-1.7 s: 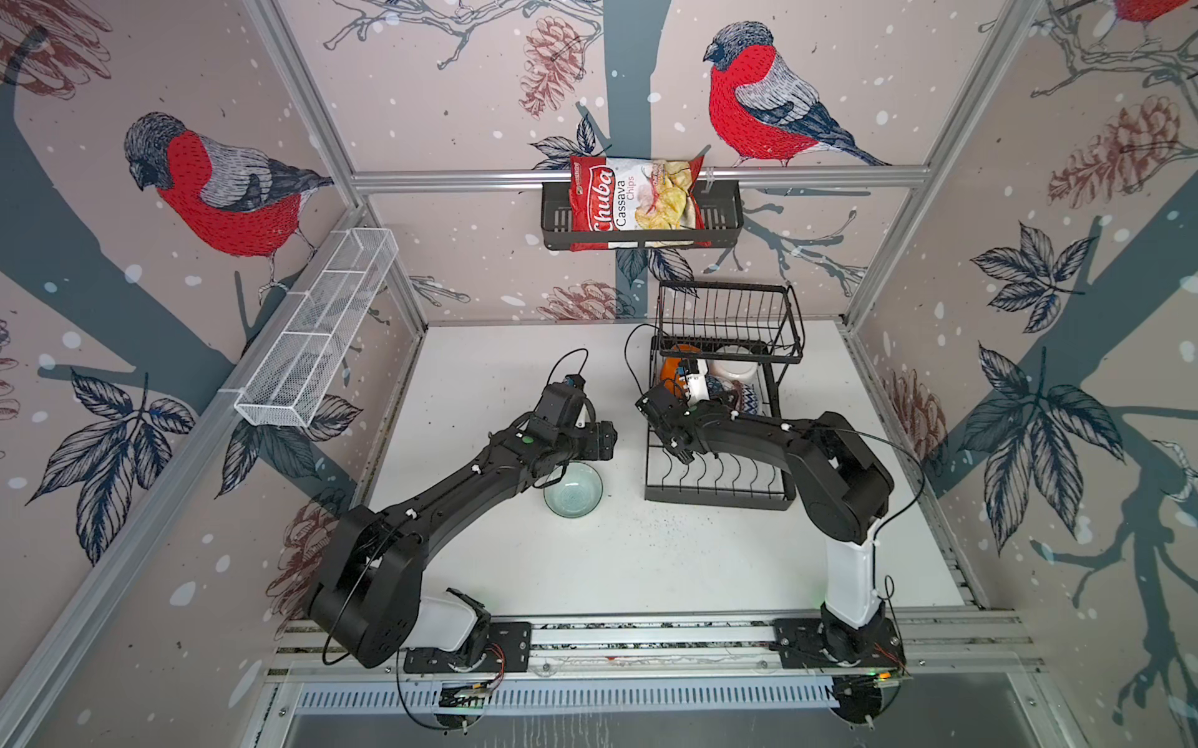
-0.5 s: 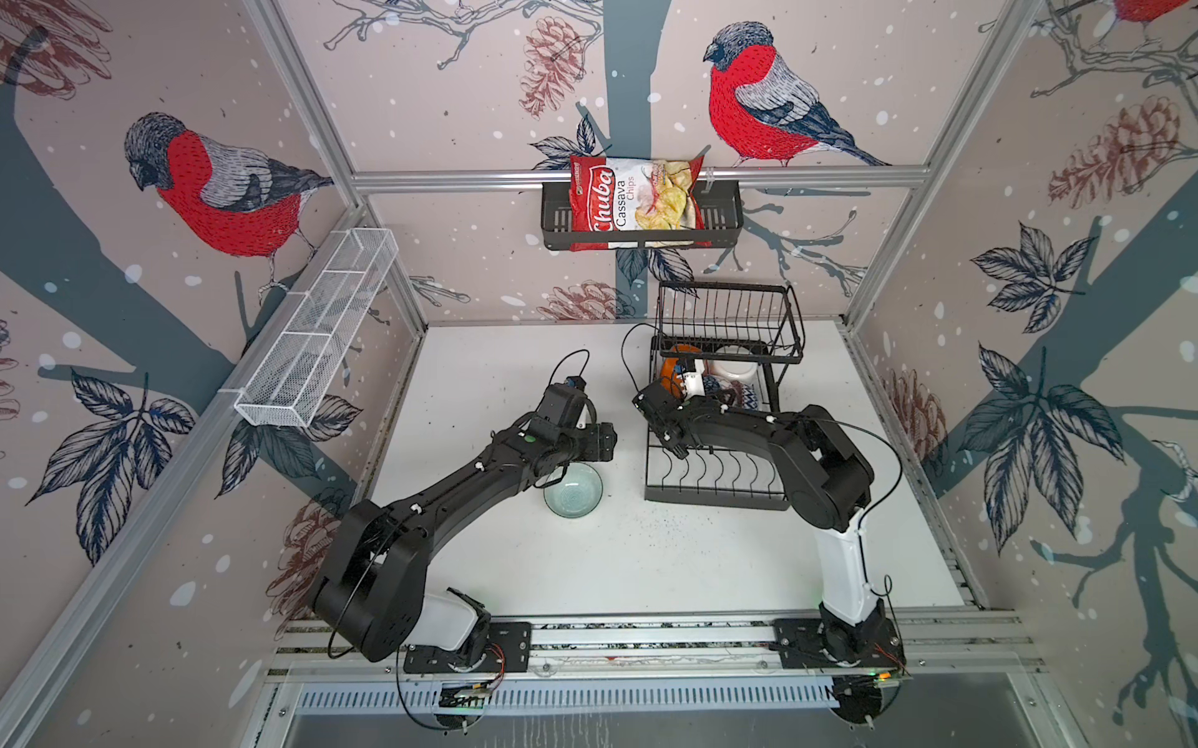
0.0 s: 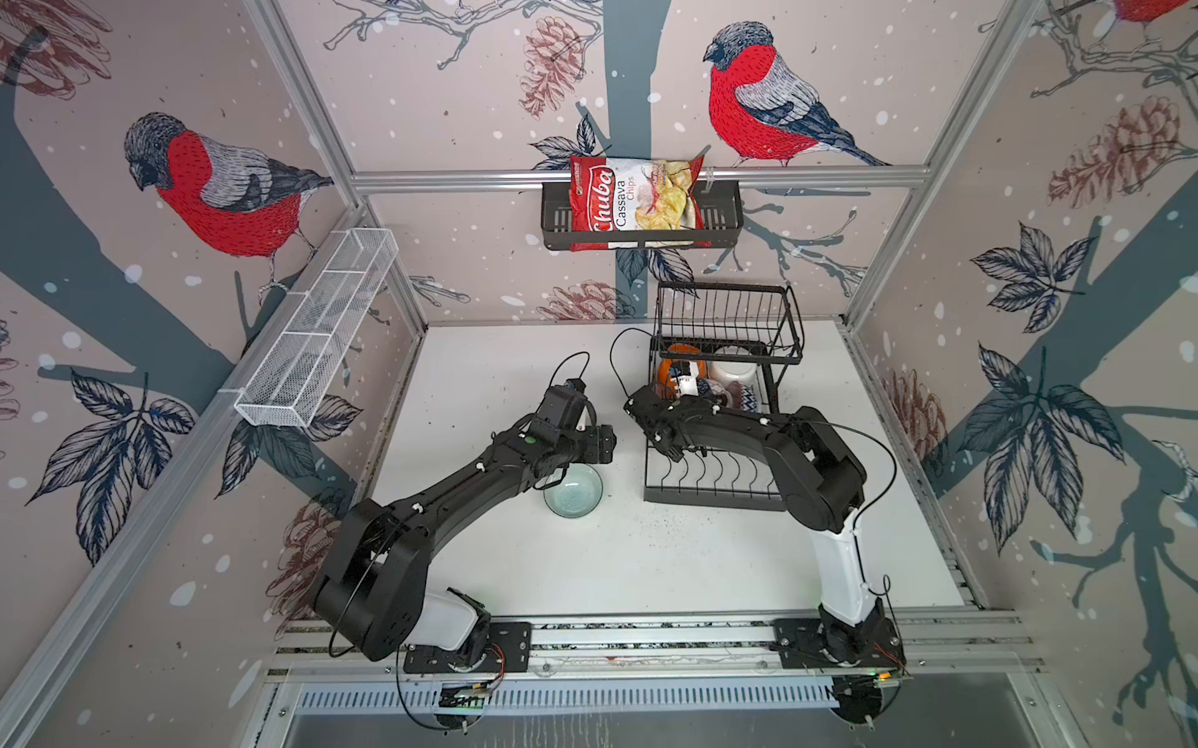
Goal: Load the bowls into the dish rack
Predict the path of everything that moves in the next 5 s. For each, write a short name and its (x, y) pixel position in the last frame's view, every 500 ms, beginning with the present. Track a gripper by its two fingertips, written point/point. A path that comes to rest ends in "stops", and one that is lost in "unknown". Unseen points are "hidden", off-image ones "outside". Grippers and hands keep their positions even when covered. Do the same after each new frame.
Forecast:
robot's left gripper: (578, 440)/(615, 441) (578, 440)/(614, 441) (578, 438)/(614, 439) (572, 435)/(610, 435) (566, 436)/(604, 435) (559, 437)/(598, 435) (551, 441)/(590, 438) (545, 445)/(585, 442) (534, 463)/(574, 460) (531, 488)/(561, 485) (543, 498)/(556, 496)
robot's right gripper: (720, 399)/(725, 398) (712, 403)/(728, 401) (705, 404)/(735, 399) (696, 418)/(733, 407) (693, 424)/(734, 410) (685, 422)/(726, 410) (685, 426)/(729, 415) (676, 423)/(721, 410) (657, 423)/(702, 406) (648, 420)/(694, 403) (646, 423)/(692, 406)

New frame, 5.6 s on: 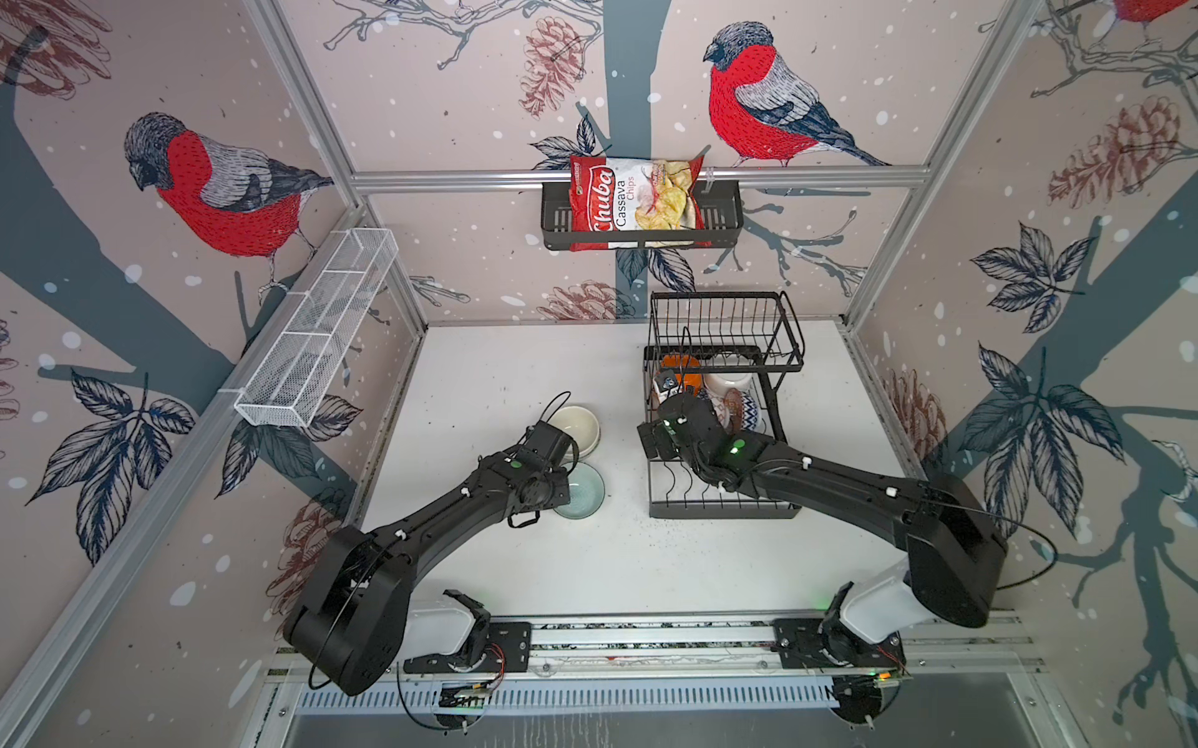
pale green bowl: (577, 490) (584, 479) (601, 454) (614, 436) (621, 430) (623, 432) (640, 429) (661, 428) hidden hidden hidden
robot's left gripper: (549, 493)/(552, 492) (559, 478)/(562, 477) (576, 455)/(579, 454) (595, 434)/(598, 433) (598, 429)/(601, 429) (599, 433)/(602, 433) (595, 430)/(627, 428) (594, 436)/(626, 433) (592, 435)/(624, 433) (572, 435)/(604, 431) (564, 436)/(597, 431)
robot's right gripper: (644, 425)/(688, 408) (634, 421)/(678, 403) (626, 417)/(662, 402) (630, 426)/(654, 416) (641, 426)/(652, 423) (645, 424)/(647, 423) (665, 421)/(668, 420) (696, 419)/(699, 418) (706, 419)/(709, 418) (701, 413)/(704, 413) (699, 412)/(701, 412)

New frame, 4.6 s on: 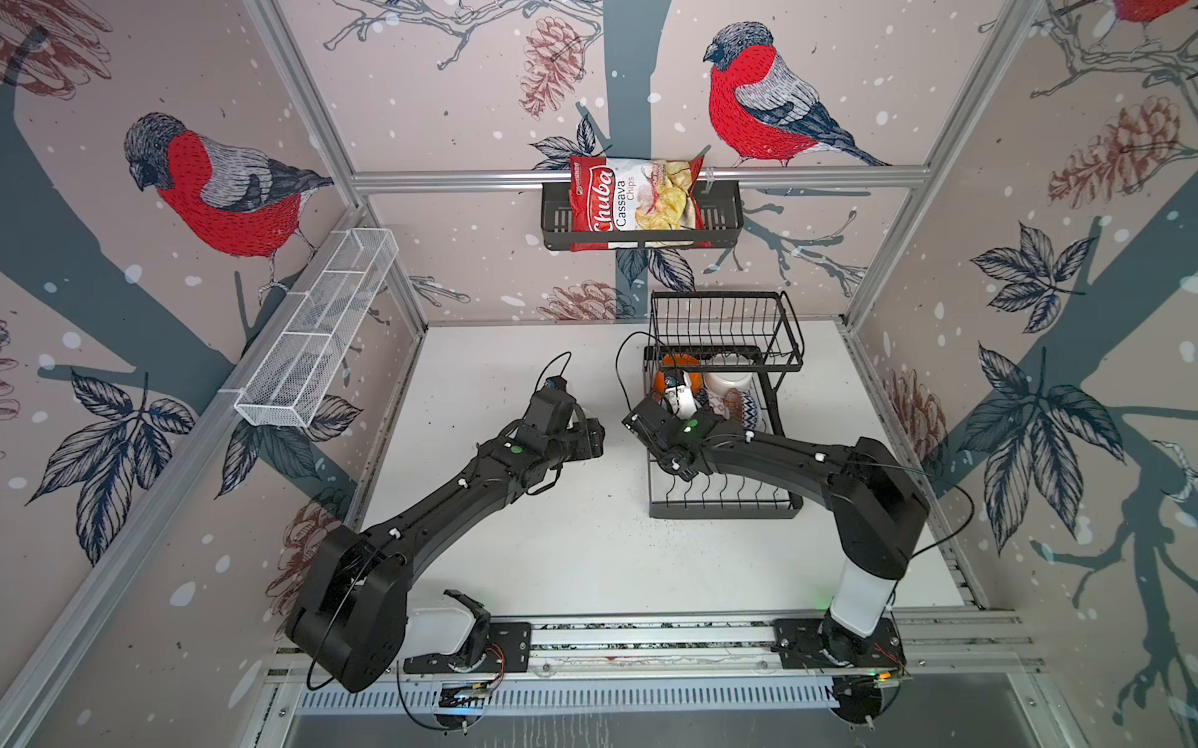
robot's right gripper: (700, 414)/(703, 413) (698, 412)/(701, 411) (700, 410)/(702, 409) (701, 406)/(704, 406) (700, 404)/(702, 403) (697, 404)/(699, 404) (695, 406)/(697, 406) (688, 410)/(694, 409) (683, 414)/(693, 412) (674, 413)/(694, 409) (671, 419)/(696, 413)

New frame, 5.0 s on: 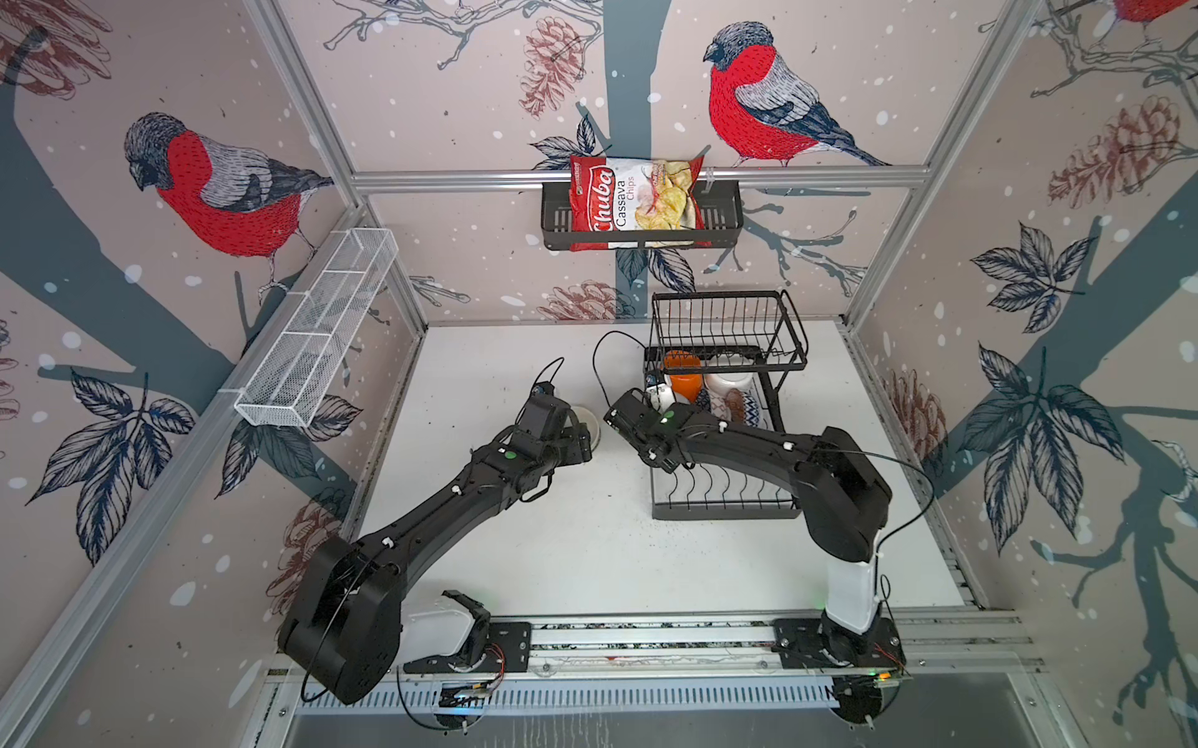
robot's left gripper: (554, 441)/(588, 436) (550, 440)/(585, 434) (547, 441)/(582, 435) (542, 440)/(577, 434) (531, 440)/(565, 431) (538, 443)/(562, 437) (545, 446)/(556, 444) (549, 442)/(550, 441) (546, 439)/(548, 438) (553, 433)/(556, 433) (559, 437)/(561, 436)
robot's right gripper: (671, 419)/(696, 413) (661, 415)/(691, 409) (640, 422)/(670, 414) (618, 424)/(647, 413) (617, 415)/(648, 402) (621, 422)/(651, 408) (618, 428)/(648, 414) (617, 432)/(646, 418) (615, 433)/(644, 419) (605, 424)/(632, 412) (600, 429)/(622, 419)

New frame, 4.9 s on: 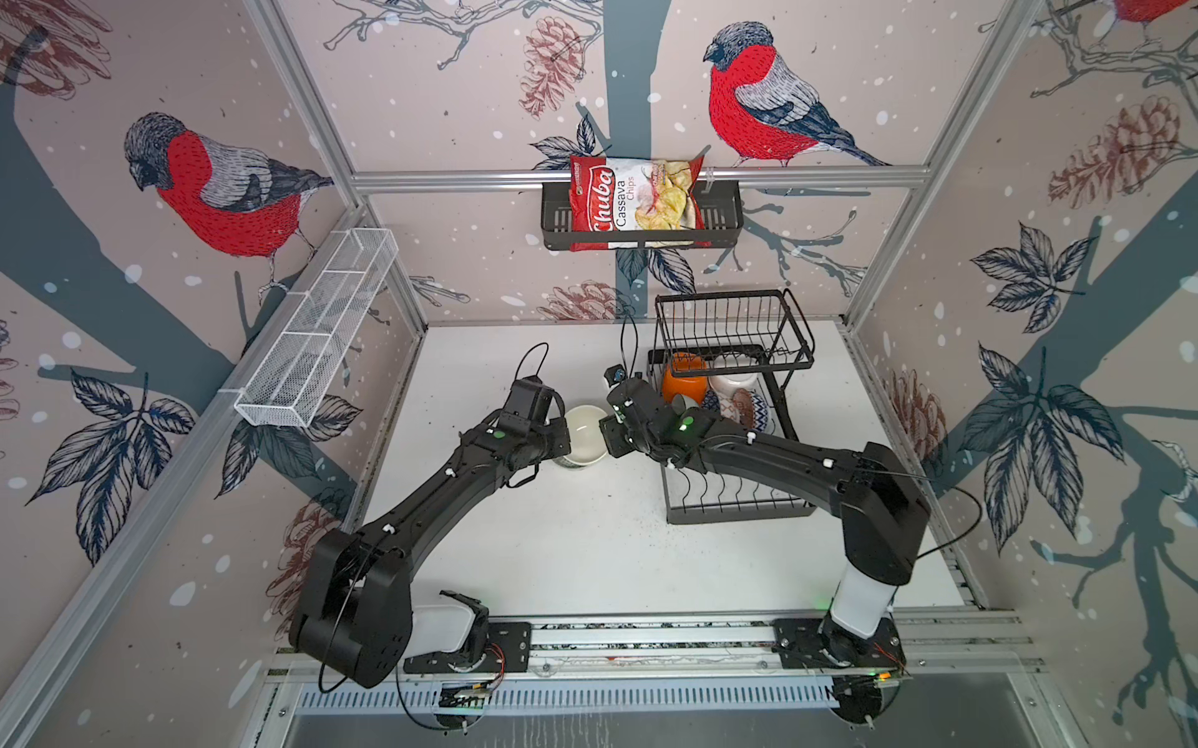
cream bowl: (584, 434) (585, 434) (587, 434) (598, 436) (619, 441) (655, 443) (711, 438) (736, 430) stops
robot's left gripper: (558, 437)/(560, 437) (559, 438)/(561, 438) (562, 438)/(564, 437) (550, 432)/(580, 425) (554, 421)/(585, 414) (578, 422)/(610, 419) (612, 430)/(642, 431) (640, 436)/(665, 439) (647, 439)/(663, 441) (654, 435)/(664, 436) (642, 430)/(650, 431)
robot's right gripper: (601, 428)/(624, 418) (599, 424)/(615, 418) (610, 425)/(611, 425) (614, 419)/(617, 418) (635, 431)/(639, 430) (685, 431)/(689, 430) (745, 432)/(748, 432) (774, 427)/(778, 427) (773, 430)/(777, 430) stops

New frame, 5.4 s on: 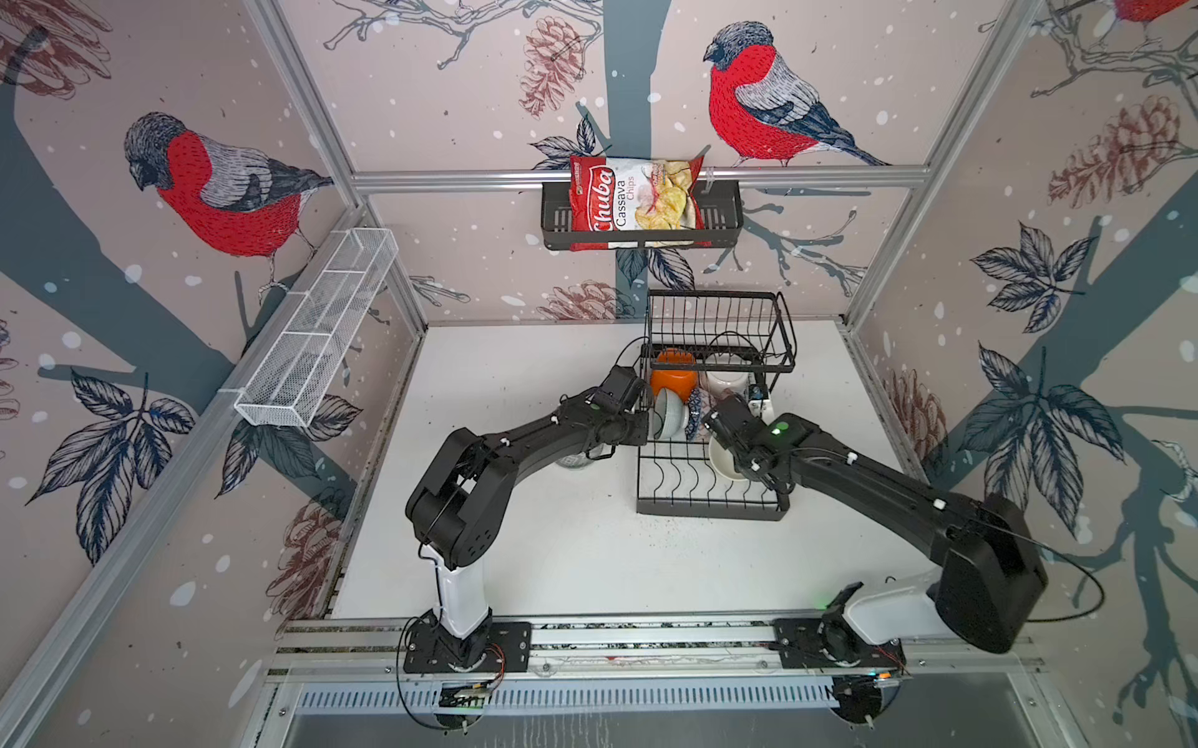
robot's left gripper: (631, 429)/(643, 430) (631, 422)/(653, 425) (615, 413)/(639, 415) (595, 407)/(620, 407) (582, 406)/(608, 405) (578, 407)/(604, 406) (576, 409)/(602, 408) (574, 411)/(600, 409) (583, 418)/(608, 417) (592, 426)/(616, 425) (592, 426)/(616, 425)
robot's right gripper: (767, 447)/(771, 447) (780, 457)/(784, 457) (779, 459)/(783, 459) (778, 457)/(781, 457) (776, 451)/(779, 450) (773, 447)/(775, 446) (763, 447)/(765, 445) (754, 447)/(757, 446) (747, 447)/(748, 445) (733, 449)/(736, 445) (721, 458)/(732, 450)

